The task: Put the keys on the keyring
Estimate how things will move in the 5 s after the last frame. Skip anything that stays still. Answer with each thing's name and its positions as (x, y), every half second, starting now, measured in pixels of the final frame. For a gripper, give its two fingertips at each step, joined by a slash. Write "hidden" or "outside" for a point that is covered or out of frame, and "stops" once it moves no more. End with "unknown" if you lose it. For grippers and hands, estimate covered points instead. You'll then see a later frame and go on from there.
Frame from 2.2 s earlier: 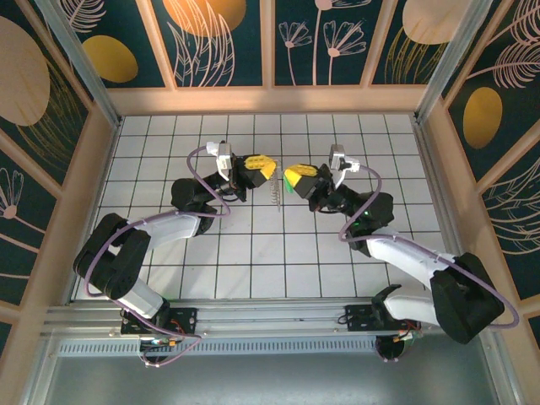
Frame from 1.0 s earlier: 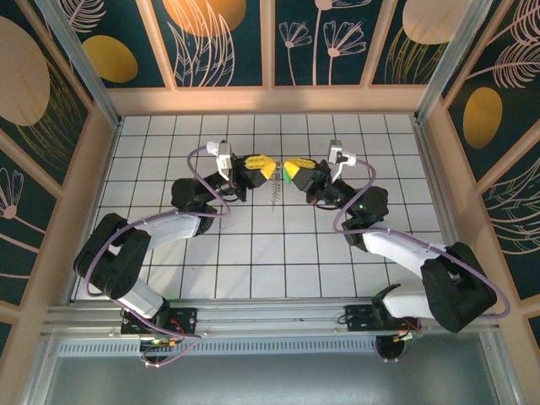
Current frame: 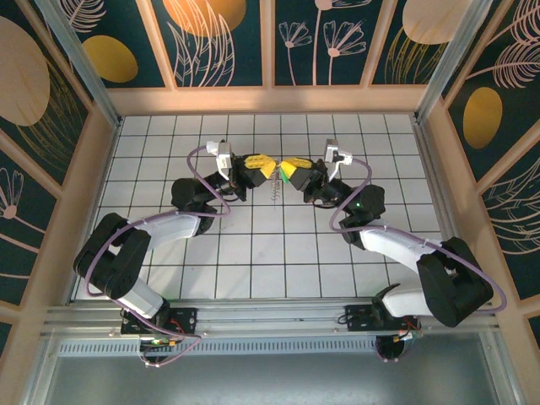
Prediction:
metal keyring holder: (276, 186) (276, 186) (277, 186) (276, 186) (278, 186) (281, 185) (281, 184) (279, 183) (281, 182) (285, 176) (285, 173)
robot's left gripper: (274, 163)/(274, 163) (275, 163)/(275, 163) (276, 164)/(276, 164) (276, 163)/(276, 163) (277, 163)/(277, 163) (279, 162)/(279, 162) (280, 161)/(280, 161) (280, 160)/(280, 160) (281, 161)/(281, 161) (277, 149)/(279, 158) (279, 133)/(285, 145)
robot's right gripper: (285, 162)/(285, 162) (286, 164)/(286, 164) (286, 167)/(286, 167) (284, 168)/(284, 168) (287, 174)/(286, 167) (302, 166)/(305, 156) (287, 171)/(289, 161) (284, 170)/(286, 161) (286, 164)/(286, 163) (291, 159)/(291, 159) (292, 153)/(292, 153)

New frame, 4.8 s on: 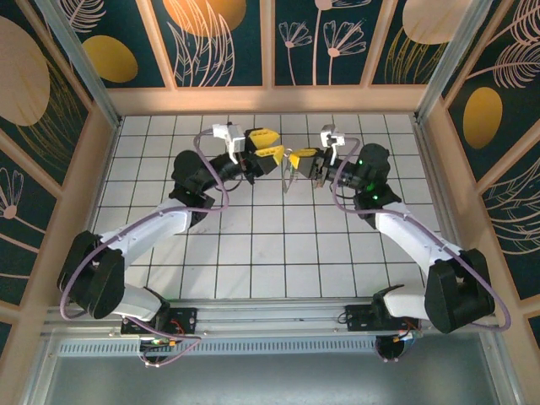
metal keyring holder: (288, 171) (283, 175) (284, 180) (284, 178) (284, 179) (286, 179) (280, 180) (273, 180) (264, 178) (282, 169) (283, 169)
key with green tag: (292, 165) (291, 167) (288, 170) (289, 171) (289, 172) (290, 168) (289, 164) (288, 160) stops
robot's left gripper: (278, 136)/(283, 148) (277, 131)/(282, 143) (280, 149)/(283, 159) (283, 152)/(285, 162) (286, 160)/(286, 162) (286, 158)/(286, 158) (286, 152)/(286, 152) (284, 150)/(284, 150) (283, 150)/(283, 150) (281, 146)/(281, 146) (279, 146)/(279, 146)
robot's right gripper: (292, 156)/(292, 156) (291, 156)/(291, 156) (289, 162)/(289, 162) (289, 164)/(289, 164) (289, 164)/(289, 164) (299, 163)/(304, 155) (299, 161)/(304, 151) (286, 163)/(286, 163) (280, 170)/(281, 166) (302, 163)/(308, 157) (305, 148)/(311, 142)

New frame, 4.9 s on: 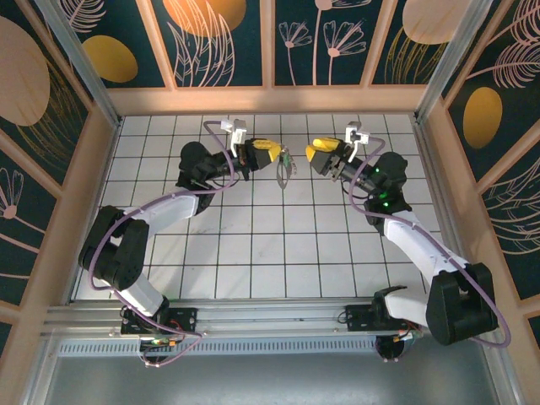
robot's left gripper: (279, 148)/(279, 148) (283, 146)/(283, 146) (285, 148)/(285, 148) (285, 148)/(285, 148) (284, 144)/(286, 149) (278, 137)/(282, 146) (280, 144)/(282, 154) (283, 150)/(284, 159) (285, 155)/(285, 161) stops
robot's right gripper: (308, 148)/(315, 142) (293, 153)/(298, 145) (289, 151)/(291, 145) (288, 150)/(289, 149) (289, 149)/(289, 149) (296, 145)/(296, 145) (291, 150)/(291, 150) (290, 156)/(290, 156) stops

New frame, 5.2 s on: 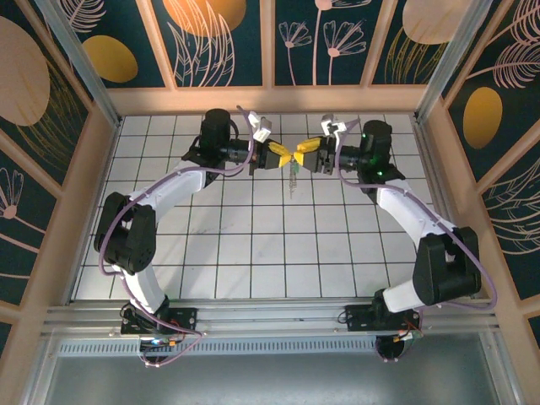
metal keyring holder: (292, 176) (286, 176) (286, 173) (277, 174) (283, 167) (288, 166) (277, 167) (273, 168) stops
key with green tag: (295, 166) (290, 163) (291, 160) (287, 158) (286, 155) (287, 153) (284, 155) (282, 156) stops
robot's left gripper: (290, 157)/(290, 157) (289, 152)/(289, 152) (287, 151)/(287, 151) (285, 152)/(285, 152) (282, 143)/(282, 143) (279, 141)/(279, 141) (279, 141)/(279, 141) (276, 146)/(276, 146) stops
robot's right gripper: (295, 154)/(298, 148) (300, 156)/(303, 149) (293, 159)/(293, 158) (287, 161)/(287, 161) (292, 161)/(295, 156) (307, 145)/(313, 141) (304, 138)/(309, 134) (283, 153)/(286, 147) (281, 153)/(284, 148) (281, 148)/(282, 146) (279, 147)/(280, 145)

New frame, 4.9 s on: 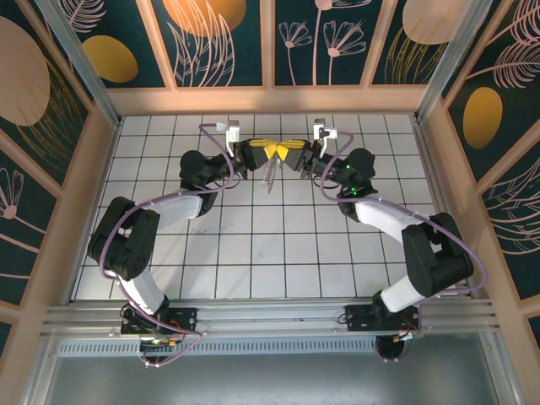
robot's left gripper: (276, 146)/(276, 146) (275, 145)/(276, 146) (269, 127)/(272, 133) (267, 126)/(270, 134) (272, 138)/(274, 146) (274, 145)/(275, 152) (275, 146)/(275, 153) (276, 149)/(275, 154) (276, 150)/(276, 152) (276, 151)/(276, 151) (274, 146)/(274, 146)
robot's right gripper: (279, 147)/(280, 145) (279, 146)/(279, 146) (280, 144)/(280, 144) (280, 141)/(280, 141) (281, 146)/(281, 146) (281, 150)/(281, 150) (281, 150)/(281, 150) (280, 149)/(280, 149) (278, 151)/(278, 151) (280, 150)/(282, 145) (291, 156)/(294, 150)

